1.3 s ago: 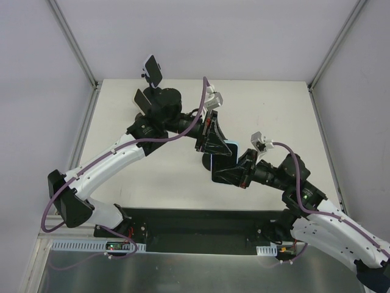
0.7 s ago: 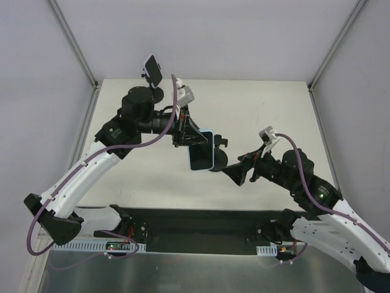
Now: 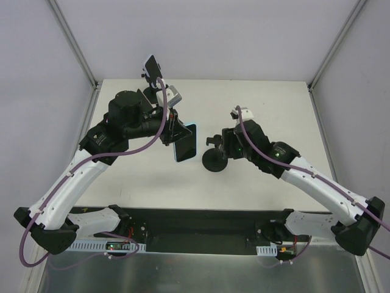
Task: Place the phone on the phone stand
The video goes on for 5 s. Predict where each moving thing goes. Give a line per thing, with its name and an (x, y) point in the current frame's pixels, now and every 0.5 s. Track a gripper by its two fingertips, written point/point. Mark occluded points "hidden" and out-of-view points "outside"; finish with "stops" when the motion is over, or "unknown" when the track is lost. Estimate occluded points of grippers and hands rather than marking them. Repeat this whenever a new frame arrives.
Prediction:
phone with light blue case: (185, 142) (191, 140) (197, 137) (207, 148) (212, 148) (216, 148) (220, 148) (218, 142) hidden hidden (231, 147)
black round-base phone stand: (214, 155) (214, 155) (214, 155) (211, 157) (211, 157) (211, 157) (211, 157) (212, 154) (217, 153) (221, 156) (223, 156)
robot's left gripper: (191, 129)/(192, 131) (197, 128)/(198, 129) (202, 126)/(203, 127) (211, 137)/(212, 140) (226, 142)/(226, 144) (229, 140)/(227, 142) (226, 138)/(225, 140) (224, 133)/(223, 135) (219, 128)/(220, 130) (225, 129)/(227, 132) (231, 134)/(233, 137)
robot's right gripper: (222, 148)/(234, 145) (221, 143)/(228, 142) (225, 142)/(228, 142) (227, 142)/(227, 142) (227, 141)/(227, 141) (227, 141)/(227, 141) (224, 141)/(225, 141) (226, 138)/(226, 138) (232, 138)/(232, 138) (237, 142)/(237, 142) (243, 151)/(243, 151)

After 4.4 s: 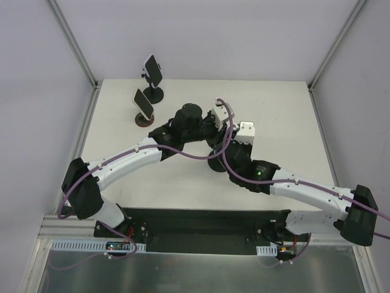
phone with light blue case: hidden (231, 147) hidden hidden (183, 140) (155, 131) (135, 121) (136, 119) (136, 121) (136, 123) (136, 124)
black round-base phone stand: (220, 156) (226, 162) (199, 116) (192, 105) (190, 136) (157, 141) (138, 135) (139, 135) (140, 138) (140, 141) (141, 142)
robot's left gripper: (225, 129)/(226, 131) (231, 134)/(232, 137) (206, 108)/(209, 110) (192, 122)/(193, 124) (185, 133)/(186, 134) (150, 126)/(152, 127) (130, 114)/(132, 114) (131, 111)/(132, 111) (132, 116)/(134, 116) (123, 112)/(138, 114) (126, 99)/(150, 107)
robot's right gripper: (237, 141)/(237, 141) (243, 150)/(243, 150) (212, 175)/(226, 170) (233, 158)/(253, 155) (215, 163)/(231, 152) (204, 160)/(219, 151) (206, 159)/(221, 150) (206, 161)/(220, 152) (206, 161)/(219, 152) (206, 163)/(220, 154) (234, 164)/(253, 157)

